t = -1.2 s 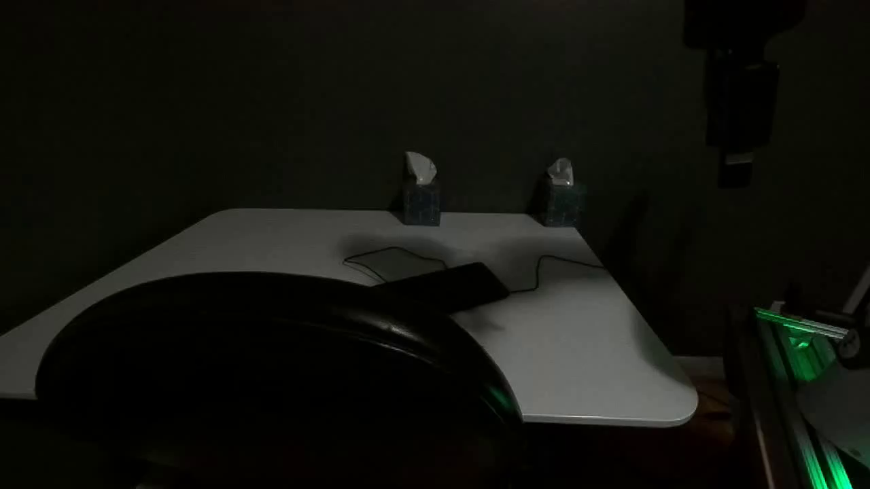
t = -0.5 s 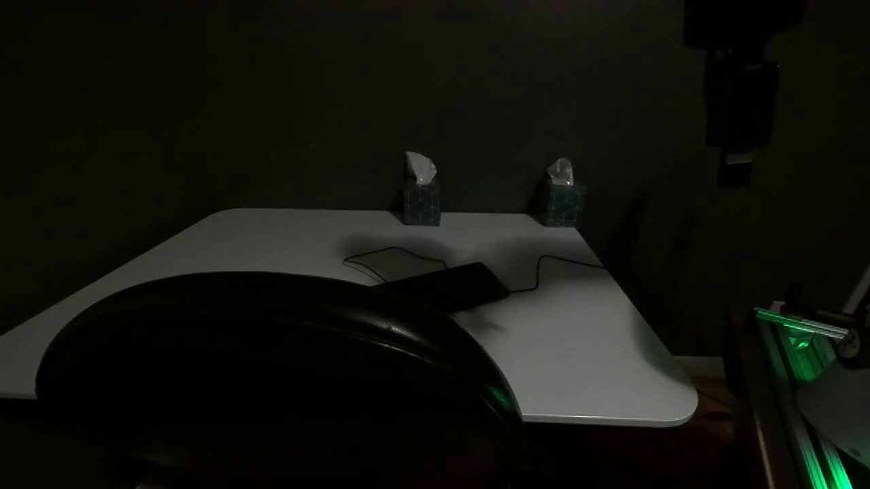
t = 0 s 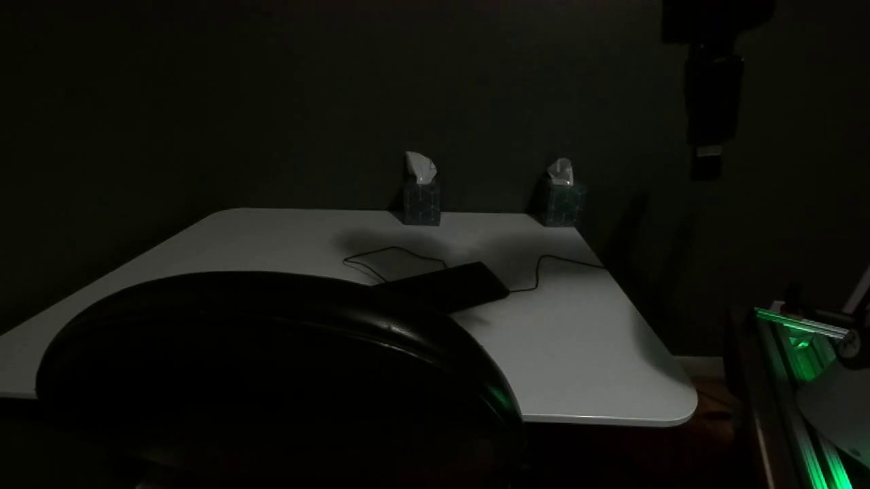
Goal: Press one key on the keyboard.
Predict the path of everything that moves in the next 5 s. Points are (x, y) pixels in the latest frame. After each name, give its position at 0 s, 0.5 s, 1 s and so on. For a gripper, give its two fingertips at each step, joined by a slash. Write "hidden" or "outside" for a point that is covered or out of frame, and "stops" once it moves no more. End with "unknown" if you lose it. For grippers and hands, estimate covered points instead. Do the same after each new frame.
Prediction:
gripper: (695, 143)/(701, 177) (593, 173)/(573, 186) (488, 208)/(476, 209) (457, 224)/(457, 224) (454, 227)/(453, 227) (441, 259)/(440, 259) (426, 276)/(426, 276) (424, 286)/(424, 286) (428, 294)/(428, 294) stops

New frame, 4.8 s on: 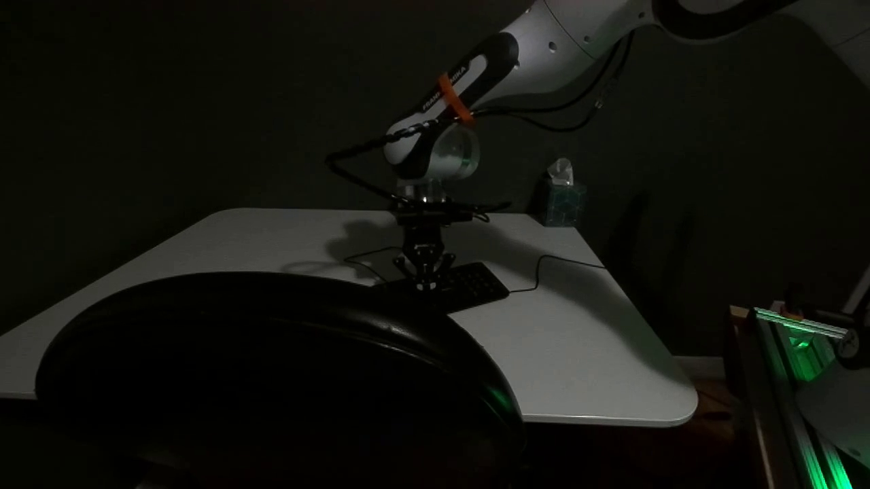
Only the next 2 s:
gripper: (428, 301)/(427, 301) (425, 297)/(425, 298) (422, 257)/(409, 258) (435, 208)/(401, 212) (444, 191)/(407, 194)

